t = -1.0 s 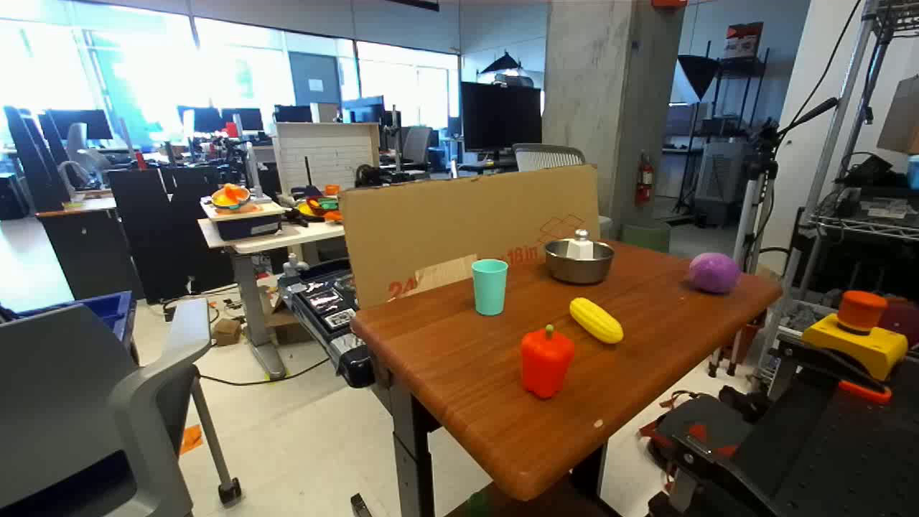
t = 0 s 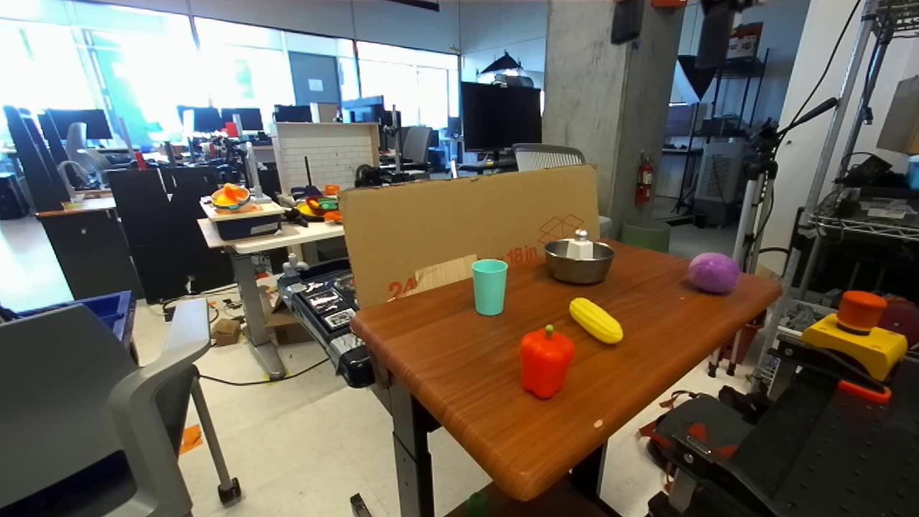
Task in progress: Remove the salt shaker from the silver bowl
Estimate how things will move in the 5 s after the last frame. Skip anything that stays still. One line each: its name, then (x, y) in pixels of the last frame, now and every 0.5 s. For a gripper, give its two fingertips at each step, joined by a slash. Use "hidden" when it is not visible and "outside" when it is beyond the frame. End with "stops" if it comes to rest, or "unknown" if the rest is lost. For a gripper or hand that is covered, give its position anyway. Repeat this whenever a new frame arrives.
white salt shaker: (579, 254) (579, 254) (579, 254) (579, 254) (579, 254) (579, 254) (580, 253) (575, 237) (585, 204) (613, 248) (632, 290)
gripper: (711, 63)/(632, 41) (637, 138)/(567, 135) (621, 164)/(562, 169) (626, 193)/(570, 201) (625, 215)/(572, 224) (621, 225)/(570, 234) (602, 243)/(571, 250) (586, 224)/(568, 227) (605, 187)/(585, 190) (634, 236)/(612, 238) (653, 278)/(630, 281)

